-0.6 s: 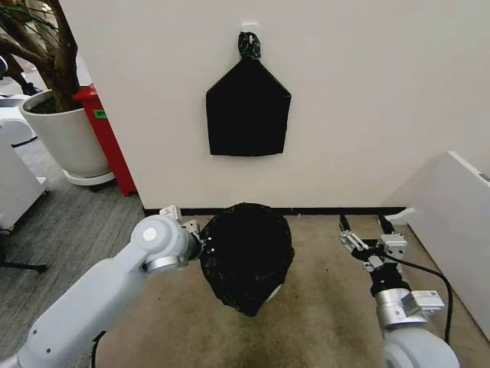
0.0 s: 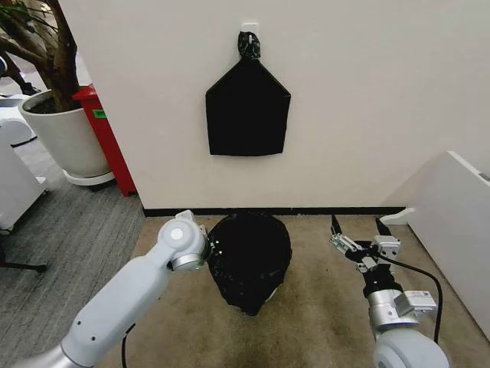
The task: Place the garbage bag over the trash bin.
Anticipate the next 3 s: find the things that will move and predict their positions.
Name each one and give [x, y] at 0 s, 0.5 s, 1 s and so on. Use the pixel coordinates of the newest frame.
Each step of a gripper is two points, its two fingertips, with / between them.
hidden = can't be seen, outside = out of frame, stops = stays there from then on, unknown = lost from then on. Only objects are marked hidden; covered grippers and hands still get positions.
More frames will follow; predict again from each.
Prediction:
trash bin with black liner: [250, 261] [250, 270] stops
robot's left gripper: [216, 257]/[216, 256] [216, 265]/[216, 265] [205, 268]/[219, 263] [193, 263]/[220, 254] [162, 202]/[190, 205] [106, 226]/[141, 233] [79, 254]/[122, 256]
robot's right gripper: [373, 217]/[336, 216] [372, 219]/[336, 217] [374, 217]/[337, 214] [373, 216]/[336, 212] [368, 232]/[332, 227] [362, 255]/[324, 252] [365, 266]/[325, 264]

